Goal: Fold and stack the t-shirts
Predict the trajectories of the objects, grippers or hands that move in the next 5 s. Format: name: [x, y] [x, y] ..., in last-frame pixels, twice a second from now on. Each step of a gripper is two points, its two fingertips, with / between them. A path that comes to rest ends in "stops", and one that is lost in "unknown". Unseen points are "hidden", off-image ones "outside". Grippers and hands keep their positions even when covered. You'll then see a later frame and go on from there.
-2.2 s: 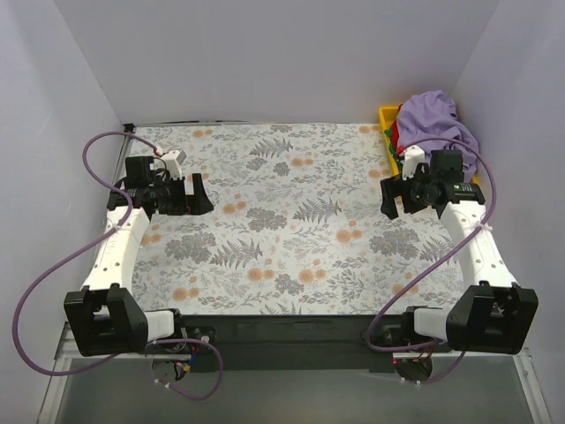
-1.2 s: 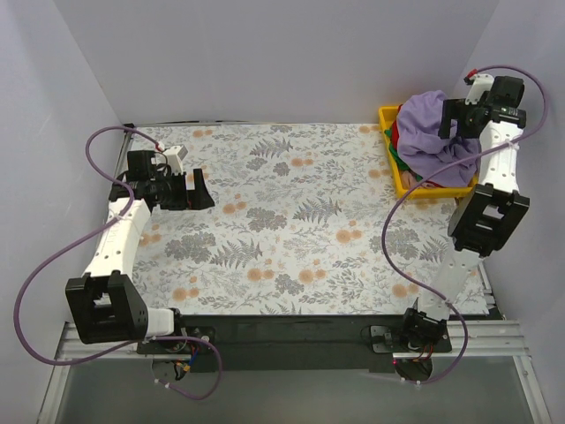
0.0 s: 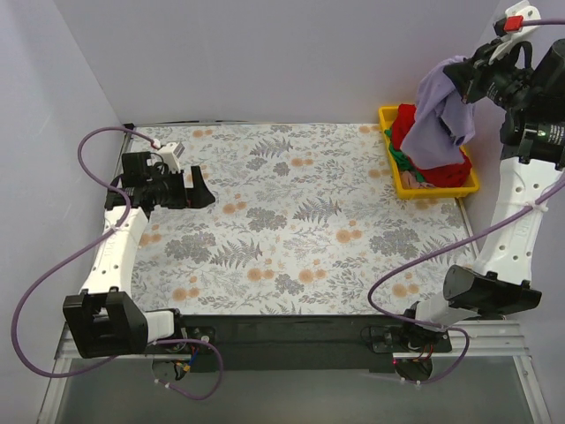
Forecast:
purple t-shirt: [440, 118] [346, 187] [269, 243] [269, 243] [268, 229] [267, 207] [267, 207] [267, 207] [272, 211] [285, 226] [295, 238]
robot's left gripper: [189, 198]/[216, 198] [186, 184]/[213, 182] [196, 199]/[220, 207] [214, 254]/[229, 270] [210, 244]/[220, 249] [209, 209]/[224, 216] [235, 252]/[249, 269] [242, 250]/[249, 262] [238, 251]/[239, 253] [227, 226]/[228, 227] [189, 180]/[208, 178]
robot's right gripper: [446, 64]/[446, 64] [374, 49]/[374, 49] [354, 173]/[371, 165] [351, 235]/[359, 228] [350, 228]/[357, 222] [351, 201]/[359, 195] [324, 227]/[330, 219] [317, 232]/[325, 223] [322, 227]/[322, 227] [361, 277]/[361, 277] [359, 261]/[359, 254]

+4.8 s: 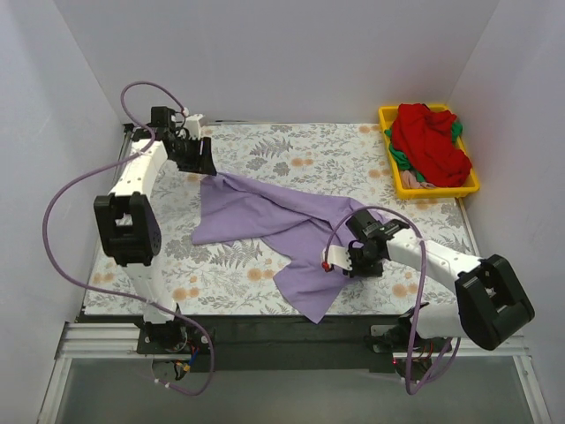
robot's left gripper: [204, 172]/[216, 173] [193, 197]/[210, 200] [204, 236]/[213, 238] [216, 228]/[223, 230] [198, 246]/[205, 247] [196, 216]/[209, 219] [197, 208]/[211, 211] [194, 203]/[210, 207] [189, 199]/[199, 210] [194, 198]/[200, 211] [198, 202]/[201, 209]
robot's right gripper: [365, 275]/[365, 274] [337, 253]/[338, 248] [330, 271]/[331, 267] [332, 270]/[332, 267] [338, 266]/[339, 263] [351, 243]/[355, 230] [389, 237]/[395, 228] [387, 236]/[389, 234] [382, 235]/[382, 235] [382, 229]/[382, 229] [381, 223]/[381, 223]

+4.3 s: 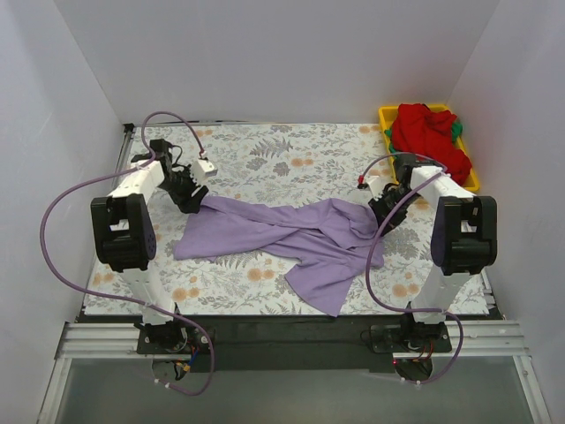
purple t-shirt: [290, 245] [289, 243] [287, 241] [289, 233] [311, 202] [332, 171] [329, 170] [301, 220] [284, 244] [275, 244] [271, 232]
robot's left gripper: [191, 199]/[199, 211] [197, 199]/[202, 208] [198, 203]/[201, 209] [187, 165]/[188, 167] [171, 118]/[173, 119] [138, 72]/[141, 74] [78, 71]/[83, 72] [109, 90]/[113, 91] [170, 173]/[172, 173] [176, 174]/[178, 174] [176, 169]/[178, 169]
robot's right gripper: [381, 234]/[381, 234] [383, 230]/[383, 230] [380, 219]/[380, 219] [396, 180]/[396, 180] [415, 105]/[415, 105] [480, 47]/[480, 47] outside [502, 34]/[502, 34] [379, 137]/[379, 137] [366, 142]/[366, 142] [355, 130]/[355, 130]

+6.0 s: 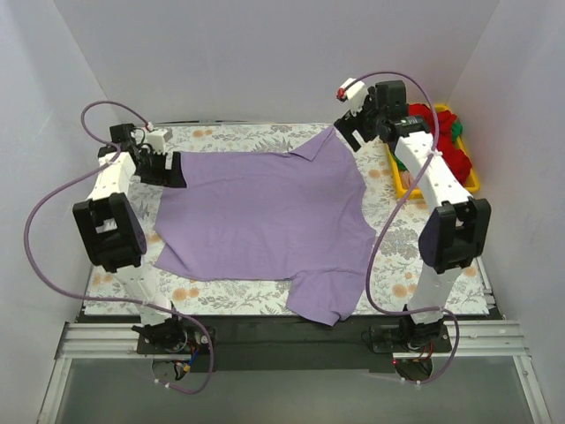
robot's left gripper: [167, 183]/[188, 186] [175, 239]/[193, 243] [168, 261]/[186, 266] [155, 251]/[174, 259] [160, 262]/[177, 271] [162, 263]/[180, 272] [168, 255]/[175, 267] [170, 272]/[172, 286] [169, 269]/[169, 280] [171, 279]/[171, 281] [166, 254]/[166, 256]
robot's right gripper: [347, 139]/[367, 119] [347, 226]/[358, 211] [353, 237]/[365, 224] [355, 236]/[367, 220] [357, 289]/[356, 270] [355, 301]/[352, 284] [356, 290]/[356, 290] [355, 289]/[355, 289] [355, 288]/[355, 288] [354, 285]/[354, 285] [357, 262]/[357, 262]

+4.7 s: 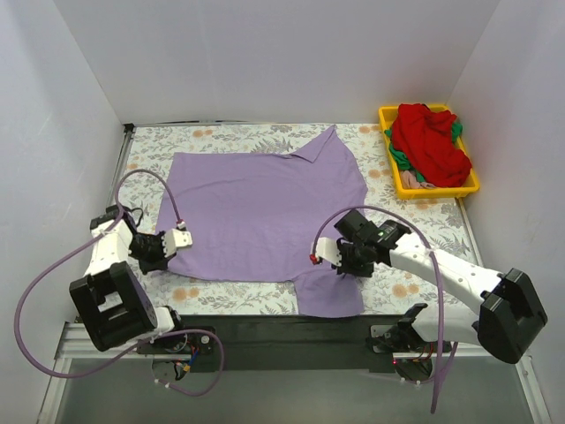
purple t-shirt: [271, 219] [271, 212] [269, 202] [268, 198] stops
robot's left gripper: [167, 267]/[167, 269] [165, 246]/[166, 248] [162, 231]/[163, 232] [165, 220]/[166, 221] [168, 214]/[169, 216] [170, 212]/[171, 213] [173, 210]/[173, 211] [174, 210]/[175, 211] [165, 200]/[172, 206] [164, 229]/[179, 230] [161, 234]/[177, 234]
robot's right gripper: [354, 271]/[354, 271] [356, 247]/[356, 247] [356, 223]/[356, 223] [354, 209]/[354, 209] [350, 200]/[350, 200] [351, 196]/[351, 196] [351, 198]/[351, 198] [353, 200]/[353, 200] [360, 192]/[364, 180] [366, 226]/[374, 221] [368, 235]/[371, 233]

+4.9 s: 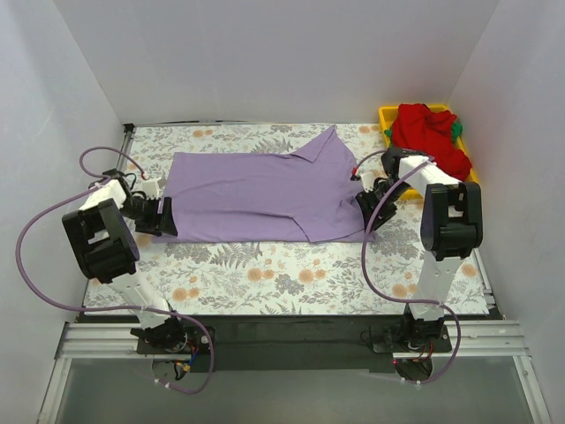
purple t-shirt: [267, 194] [267, 194] [271, 199] [273, 203] stops
robot's left gripper: [162, 234]/[178, 233] [162, 234]/[176, 233] [166, 239]/[167, 239] [168, 228]/[179, 230] [269, 223]/[270, 241] [316, 251]/[314, 264] [327, 247]/[325, 254] [327, 247]/[324, 258] [326, 249]/[324, 254] [326, 245]/[326, 247] [323, 219]/[322, 222]
robot's right gripper: [367, 233]/[373, 229] [370, 237]/[370, 237] [378, 244]/[378, 244] [378, 251]/[384, 246] [370, 238]/[377, 235] [371, 237]/[377, 236] [373, 238]/[373, 238] [373, 238]/[373, 238] [374, 238]/[374, 238] [371, 223]/[371, 223] [368, 223]/[373, 222]

